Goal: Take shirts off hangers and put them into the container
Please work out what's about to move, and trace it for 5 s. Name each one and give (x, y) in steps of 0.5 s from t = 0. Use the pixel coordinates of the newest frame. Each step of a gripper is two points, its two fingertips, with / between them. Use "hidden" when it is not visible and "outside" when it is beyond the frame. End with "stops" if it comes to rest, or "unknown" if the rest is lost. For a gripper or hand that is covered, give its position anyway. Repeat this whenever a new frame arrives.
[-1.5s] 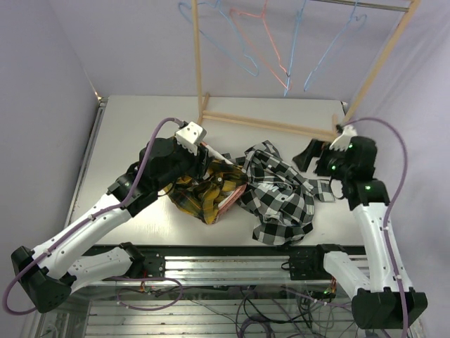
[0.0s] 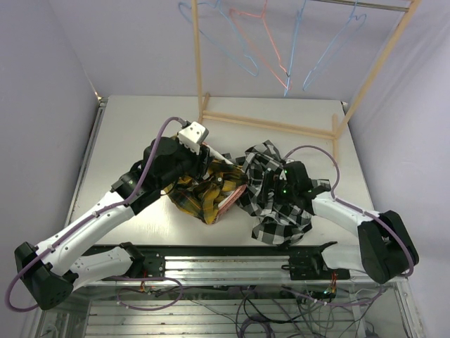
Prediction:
black-and-white checkered shirt: (277, 192) (274, 191) (270, 180) (262, 133) (242, 93) (224, 116) (210, 158) (202, 179) (197, 180) (196, 178) (196, 176)
robot's left gripper: (201, 148)/(214, 156) (202, 148)/(214, 156) (194, 145)/(207, 152) (179, 142)/(194, 147) (172, 139)/(187, 143) (158, 137)/(174, 139) (146, 136)/(162, 136) (147, 137)/(164, 137) stops
robot's right gripper: (258, 198)/(279, 199) (265, 198)/(266, 198) (268, 158)/(269, 158) (260, 112)/(261, 111) (258, 57)/(259, 56) (234, 71)/(235, 70) (203, 137)/(204, 137) (192, 191)/(193, 191) (179, 197)/(182, 194) (181, 190)/(194, 180) (185, 168)/(202, 156)

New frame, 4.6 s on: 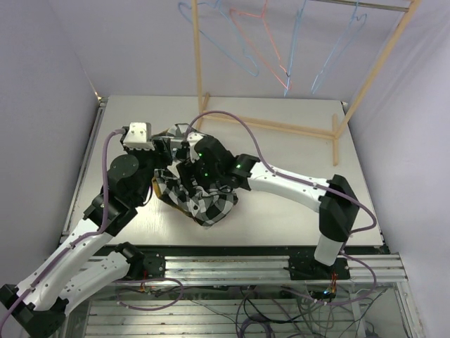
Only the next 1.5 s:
robot's right gripper: (182, 186)/(198, 174) (190, 162)/(210, 148) (247, 157)/(274, 148) (280, 173)/(305, 173)

